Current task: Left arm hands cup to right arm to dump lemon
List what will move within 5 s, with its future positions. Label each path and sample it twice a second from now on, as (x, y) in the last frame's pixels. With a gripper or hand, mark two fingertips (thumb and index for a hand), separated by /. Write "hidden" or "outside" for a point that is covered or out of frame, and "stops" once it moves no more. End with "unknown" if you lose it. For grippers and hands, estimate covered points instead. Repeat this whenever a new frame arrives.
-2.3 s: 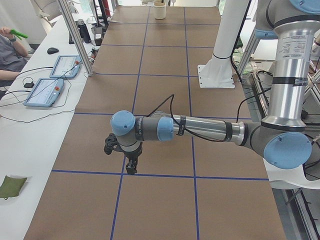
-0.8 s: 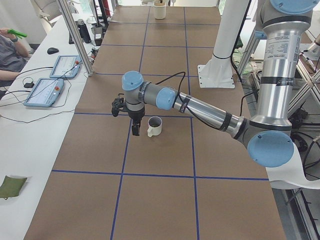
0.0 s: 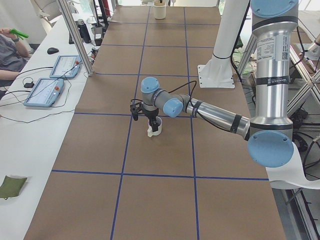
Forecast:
white cup: (154, 127) (154, 127) (154, 127) (155, 125) (155, 122) (143, 110) (130, 97) (128, 86) (126, 75) (127, 65) (137, 57)
green-handled reacher stick: (18, 34) (18, 34) (19, 34) (19, 33) (19, 31) (20, 34) (21, 38) (20, 32) (18, 25) (14, 19) (7, 19)
hand on the left: (11, 30)/(12, 34) (12, 30)/(13, 33) (12, 30)/(13, 33) (12, 29)/(13, 33) (12, 28)/(13, 32) (14, 31)/(14, 34) (17, 34)/(14, 38) (15, 38)/(14, 42) (12, 43)/(14, 46) (10, 46)/(14, 49) (9, 45)/(14, 48)
hand on the right: (12, 35)/(9, 33) (12, 35)/(9, 33) (12, 35)/(9, 33) (13, 35)/(9, 32) (13, 34)/(9, 31) (16, 34)/(12, 32) (19, 34)/(15, 32) (18, 35)/(15, 32) (17, 36)/(15, 32) (20, 36)/(19, 32) (42, 32)/(41, 28)
robot's left gripper: (154, 131)/(150, 119) (157, 133)/(153, 122) (158, 133)/(154, 123) (158, 131)/(156, 126) (157, 125)/(157, 125) (150, 113)/(150, 112) (133, 97)/(132, 96) (122, 85)/(122, 85) (123, 74)/(123, 74) (129, 64)/(129, 63) (139, 56)/(138, 56)
robot's right gripper: (161, 4)/(160, 1) (161, 4)/(160, 1) (161, 4)/(160, 1) (161, 4)/(160, 1) (161, 3)/(159, 1) (159, 2)/outside (150, 1)/outside (142, 10)/(138, 8) (141, 30)/(135, 26) (150, 46)/(142, 42) (152, 47)/(144, 44)

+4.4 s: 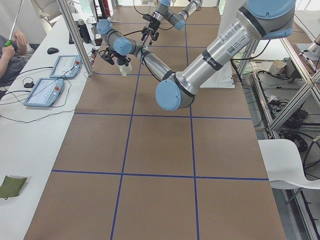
white cup: (125, 67) (135, 58) (141, 55) (145, 53) (147, 52) (149, 51) (149, 51) (149, 51) (148, 43) (145, 28) (148, 16)
green-handled reacher stick: (16, 19) (8, 19) (8, 19) (9, 20) (21, 29) (33, 39) (31, 44) (29, 50) (22, 42) (12, 25) (11, 22)
hand on the left: (10, 46)/(14, 49) (9, 45)/(14, 48) (10, 45)/(14, 48) (10, 46)/(14, 49) (15, 49)/(19, 52) (20, 52)/(23, 56) (22, 52)/(26, 56) (24, 53)/(28, 56) (20, 50)/(24, 53) (11, 46)/(15, 49) (13, 51)/(17, 53)
hand on the right: (15, 37)/(14, 32) (39, 32)/(38, 28) outside outside outside (24, 51)/(27, 53) (24, 50)/(28, 52) (25, 50)/(28, 52) (20, 45)/(21, 46) (12, 37)/(9, 36) (10, 29)/(6, 28)
robot's left gripper: (128, 66)/(127, 66) (137, 57)/(136, 57) (143, 53)/(142, 53) (147, 52)/(147, 52) (149, 51)/(149, 51) (151, 49)/(151, 49) (152, 50)/(152, 49) (154, 51)/(150, 46) (148, 54)/(141, 46) (138, 62)/(132, 53) (136, 64)/(130, 55)
robot's right gripper: (148, 43)/(141, 40) (152, 47)/(144, 44) (152, 48)/(145, 44) (151, 49)/(144, 44) (152, 50)/(144, 45) (152, 50)/(145, 46) (152, 51)/(145, 46) (152, 52)/(146, 48) (151, 49)/(145, 45) (145, 35)/(142, 30) (152, 18)/(149, 13)

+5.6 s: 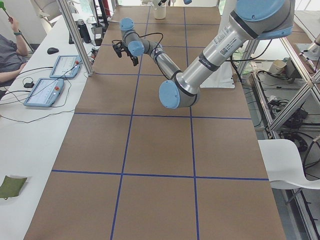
green-handled reacher stick: (18, 28) (18, 28) (19, 27) (19, 27) (20, 26) (21, 26) (20, 25) (20, 24) (19, 23) (19, 22) (19, 20)
robot's left gripper: (135, 66)/(129, 57) (134, 65)/(129, 56) (129, 70)/(126, 60) (126, 80)/(125, 70) (124, 83)/(124, 73) (124, 83)/(124, 73) (124, 83)/(124, 73) (125, 84)/(125, 74) (125, 86)/(125, 76) stops
robot's right gripper: (158, 5)/(156, 3) (162, 1)/outside (165, 1)/(164, 1) outside outside outside outside outside outside outside outside

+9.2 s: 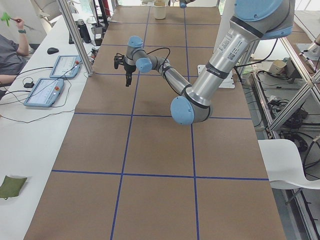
white cup: hidden hidden hidden hidden hidden hidden hidden (137, 2) (138, 10) (140, 23) (142, 34)
green-handled reacher stick: (18, 22) (19, 23) (20, 23) (21, 24) (20, 22) (20, 21) (21, 20) (22, 19) (23, 20) (25, 21) (27, 21)
hand on the right: (18, 22)/(15, 20) (19, 21)/(16, 19) (19, 21)/(16, 19) (19, 21)/(16, 19) (19, 21)/(16, 19) (20, 20)/(16, 19) (21, 20)/(17, 19) (21, 20)/(18, 19) (23, 21)/(19, 19) (24, 21)/(21, 20) (26, 22)/(23, 20)
robot's left gripper: (127, 87)/(127, 77) (128, 87)/(128, 78) (128, 87)/(128, 77) (128, 86)/(128, 77) (129, 86)/(129, 77) (129, 86)/(130, 77) (130, 86)/(130, 76) (130, 86)/(130, 77) (130, 87)/(130, 77) (133, 81)/(133, 72) (136, 67)/(133, 56)
robot's right gripper: outside outside outside outside outside outside outside outside (132, 14)/(131, 9) (130, 33)/(128, 27) (136, 45)/(134, 38)

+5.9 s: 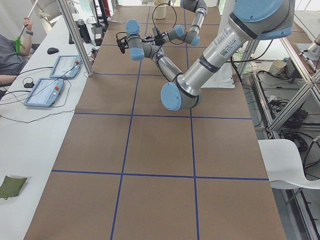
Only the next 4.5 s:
green-handled reacher stick: (28, 19) (27, 20) (27, 22) (27, 22) (28, 20) (25, 20) (21, 21) (18, 21) (15, 22) (13, 22)
hand on the right: (27, 22)/(25, 20) (27, 22)/(24, 20) (26, 22)/(23, 20) (27, 22)/(24, 20) (28, 22)/(25, 20) (25, 21)/(22, 20) (20, 21)/(16, 20) (17, 21)/(13, 20) (15, 21)/(11, 20) (13, 21)/(9, 20)
robot's left gripper: (137, 58)/(132, 47) (140, 56)/(135, 46) (143, 56)/(139, 47) (144, 55)/(141, 47) (144, 54)/(142, 49) (143, 54)/(142, 50) (144, 51)/(144, 50) (143, 51)/(143, 50) (133, 54)/(132, 54) (118, 64)/(117, 63)

